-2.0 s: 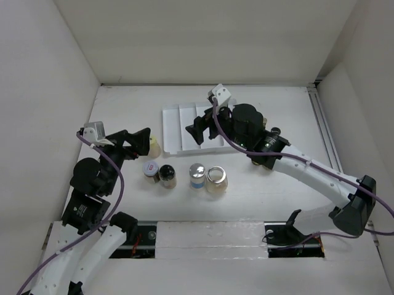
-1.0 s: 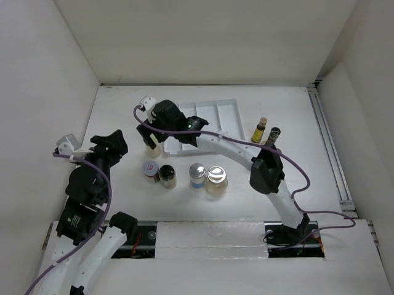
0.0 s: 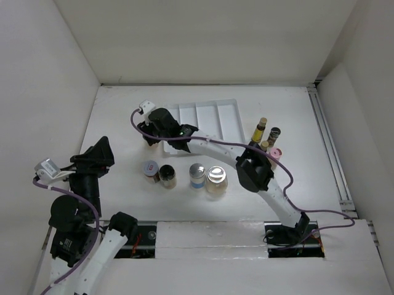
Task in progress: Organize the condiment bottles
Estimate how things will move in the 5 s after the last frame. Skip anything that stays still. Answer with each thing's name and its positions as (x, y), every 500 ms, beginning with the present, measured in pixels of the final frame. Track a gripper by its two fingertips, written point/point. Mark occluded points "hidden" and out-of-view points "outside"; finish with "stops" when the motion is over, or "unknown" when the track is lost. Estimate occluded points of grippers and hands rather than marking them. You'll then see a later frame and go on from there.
yellow-capped spice bottle: (152, 138) (159, 124) (168, 111) (172, 113) (172, 114) (172, 114) (172, 114) (172, 114) hidden hidden hidden
spice bottle with black domed cap: (167, 176) (167, 176) (167, 176) (167, 176) (167, 176) (167, 176) (167, 176) (167, 168) (167, 133) (172, 135) (172, 135)
robot's left gripper: (94, 143)/(104, 135) (97, 142)/(108, 134) (100, 140)/(111, 133) (101, 140)/(112, 133) stops
robot's right gripper: (144, 135)/(153, 128) (162, 90)/(172, 86) (167, 101)/(176, 98) (168, 108)/(177, 105) (165, 109)/(180, 103) (159, 157)/(173, 142) (161, 177)/(172, 161) (163, 174)/(171, 162) (164, 129)/(175, 119) (167, 131)/(176, 122) (166, 133)/(181, 122)

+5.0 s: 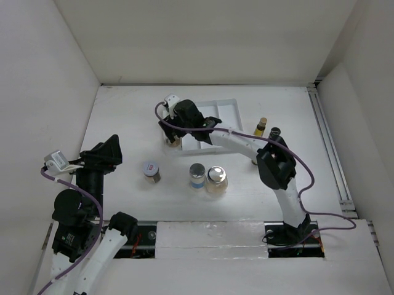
blue-label shaker with silver lid: (197, 176) (197, 176) (196, 171) (194, 157) (190, 106) (190, 113) (188, 107) (186, 103) stops
dark sauce jar with white lid: (151, 171) (151, 171) (151, 171) (151, 171) (151, 171) (151, 171) (151, 171) (151, 171) (151, 171) (157, 165) (165, 154)
robot's right gripper: (166, 133)/(181, 122) (186, 154)/(204, 140) (190, 174)/(202, 163) (186, 151)/(198, 142) (184, 98)/(196, 92) (183, 106)/(194, 100) (181, 99)/(193, 93) (181, 98)/(199, 89) (146, 157)/(158, 138) (146, 177)/(156, 160) (154, 171)/(162, 159)

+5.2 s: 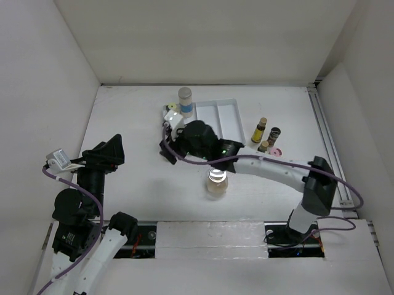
dark sauce jar with white lid: (169, 149) (194, 124) (190, 123) stops
robot's right gripper: (161, 150)/(172, 137) (188, 121)/(199, 113) (182, 117)/(193, 110) (180, 118)/(196, 109) (200, 159)/(220, 149) (209, 180)/(228, 170) (207, 176)/(226, 166) (208, 167)/(224, 159) (206, 165)/(221, 158) (201, 155)/(221, 146) (203, 168)/(222, 158)

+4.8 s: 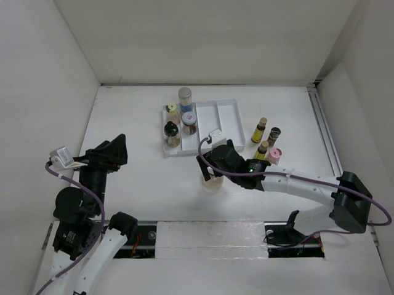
wide glass jar with silver lid: (214, 175) (214, 175) (214, 175) (217, 174) (218, 120) (209, 110) stops
robot's right gripper: (203, 166)/(222, 156) (203, 169)/(221, 160) (206, 171)/(223, 163) (211, 168)/(226, 160) (210, 117)/(225, 108) (201, 109)/(213, 101) (202, 110)/(213, 102) (215, 97)/(229, 89) (276, 129)/(291, 129) (256, 146)/(272, 142) (258, 144)/(269, 142)

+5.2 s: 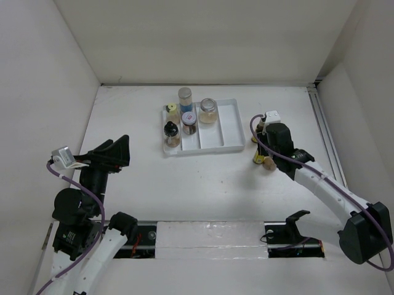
slim yellow-label bottle: (261, 152) (249, 134) (234, 110) (227, 102) stops
slim yellow-label bottle: (259, 130) (259, 130) (259, 130) (259, 130) (259, 130) (259, 130) (260, 130) (260, 130) (245, 122) (228, 114) (229, 112)
robot's right gripper: (260, 142)/(267, 141) (250, 127)/(257, 125) (230, 96)/(237, 94) (224, 90)/(230, 89) (221, 91)/(235, 87) (257, 99)/(278, 98) (257, 120)/(271, 119) (259, 120)/(266, 119) (237, 99)/(244, 98) (227, 105)/(233, 103) (227, 101)/(234, 99)

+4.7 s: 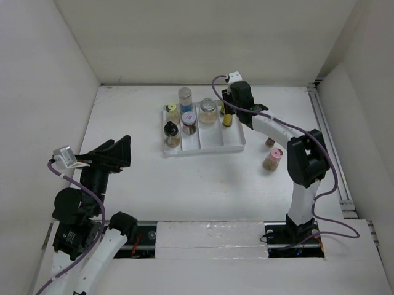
small black-capped pepper shaker: (273, 137) (273, 137) (273, 137) (273, 136) (265, 133) (218, 137) (188, 138) stops
robot's right gripper: (227, 104)/(233, 102) (223, 101)/(240, 97) (259, 115)/(280, 117) (269, 129)/(285, 131) (265, 120)/(276, 121) (203, 127)/(212, 123) (182, 133)/(190, 128) (182, 136)/(197, 127) (221, 123)/(241, 119) (275, 144)/(294, 150) (268, 149)/(280, 151)

